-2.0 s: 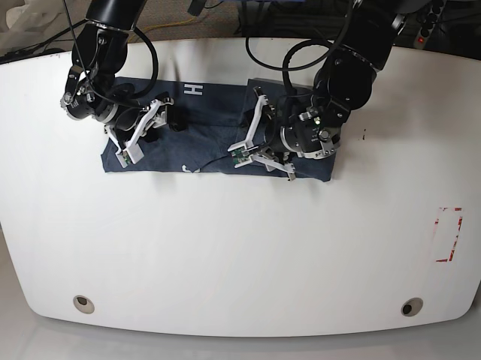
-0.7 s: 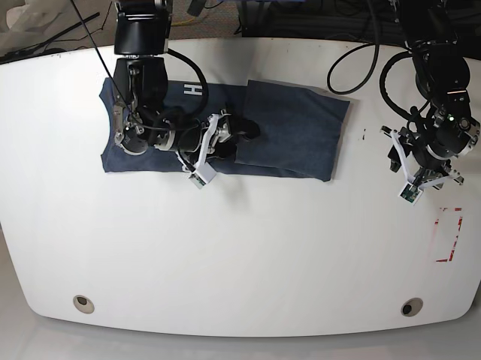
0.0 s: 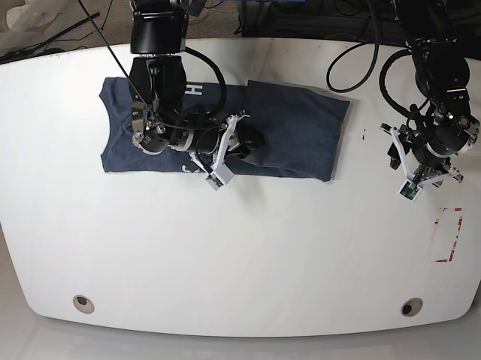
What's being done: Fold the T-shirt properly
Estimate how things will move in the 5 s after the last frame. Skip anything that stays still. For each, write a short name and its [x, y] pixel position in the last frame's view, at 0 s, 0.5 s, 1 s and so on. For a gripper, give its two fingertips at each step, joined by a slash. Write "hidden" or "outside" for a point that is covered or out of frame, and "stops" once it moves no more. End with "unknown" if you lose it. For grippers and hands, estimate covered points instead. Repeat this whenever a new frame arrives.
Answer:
navy T-shirt with white lettering: [222, 129] [220, 130] [217, 133] [214, 135] [213, 135] [213, 135] [214, 133] [216, 132] [212, 135] [200, 148] [222, 147]
robot's left gripper: [410, 182]/[393, 172] [410, 182]/[393, 172] [409, 182]/[393, 172] [382, 182]/[366, 170] [343, 187]/[318, 172] [319, 163]/[313, 160] [320, 158]/[313, 155] [320, 157]/[313, 154] [315, 157]/[308, 153] [290, 158]/[282, 156] [289, 157]/[282, 155]
robot's right gripper: [258, 145]/[251, 149] [252, 160]/[252, 160] [241, 169]/[240, 170] [231, 158]/[212, 168] [168, 168]/[149, 174] [106, 157]/[91, 156] [108, 137]/[91, 129] [148, 135]/[134, 133] [132, 140]/[130, 140] [135, 162]/[133, 163] [188, 158]/[186, 160]

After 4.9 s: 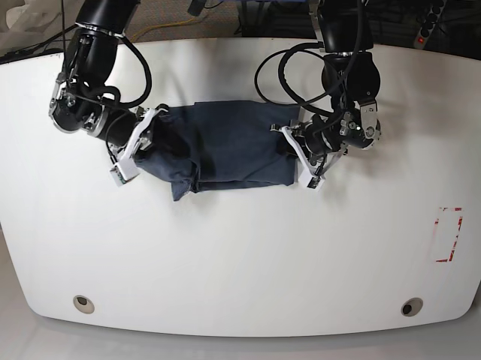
navy T-shirt with white lettering: [219, 146] [234, 148] [242, 146] [242, 146] [243, 146] [244, 146] [244, 146] [247, 143] [249, 141] [253, 140] [260, 140]
robot's left gripper: [289, 157]/[282, 155] [289, 156]/[282, 154] [288, 154]/[281, 152] [289, 154]/[282, 152] [309, 163]/[302, 163] [365, 177]/[359, 177] [379, 164]/[373, 164] [380, 166]/[374, 165] [383, 169]/[376, 168] [300, 151]/[293, 145] [277, 141]/[271, 135]
robot's right gripper: [181, 158]/[179, 159] [217, 167]/[214, 169] [248, 155]/[245, 158] [273, 139]/[245, 175] [282, 140]/[254, 178] [247, 159]/[214, 187] [238, 140]/[209, 164] [322, 104]/[297, 138] [273, 128]/[244, 160] [217, 188]/[205, 195] [205, 180]/[194, 185]

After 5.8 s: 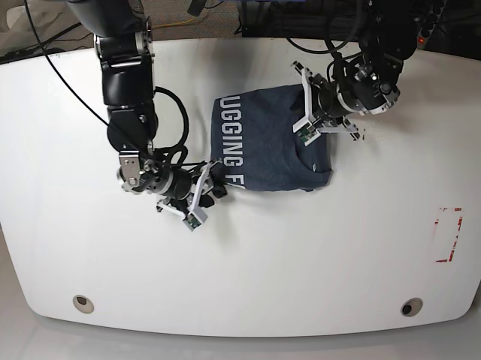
navy T-shirt with white lettering: [271, 140] [270, 144] [288, 144] [319, 140] [350, 140] [413, 138] [466, 133] [475, 124] stops
robot's left gripper: [297, 122]/[291, 115] [307, 135]/[301, 129] [318, 186]/[312, 179] [329, 189]/[306, 175] [331, 156]/[309, 148] [403, 156]/[383, 152] [477, 137]/[459, 132] outside/[471, 175] [391, 200]/[368, 192] [363, 144]/[338, 140] [357, 47]/[332, 41]
robot's right gripper: [221, 196]/[210, 203] [217, 171]/[207, 179] [225, 131]/[215, 140] [280, 117]/[271, 129] [238, 139]/[227, 149] [218, 151]/[206, 161] [211, 153]/[198, 163] [208, 154]/[195, 164] [175, 185]/[161, 192] [141, 150]/[127, 153] [140, 74]/[127, 76]

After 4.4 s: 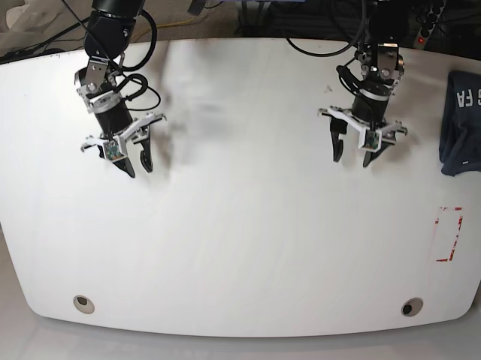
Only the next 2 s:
robot's left gripper: [367, 166]/[342, 161] [359, 74]/[333, 68] outside outside outside
robot's right gripper: [144, 169]/[130, 173] [137, 95]/[124, 98] [142, 9]/[129, 12] outside outside

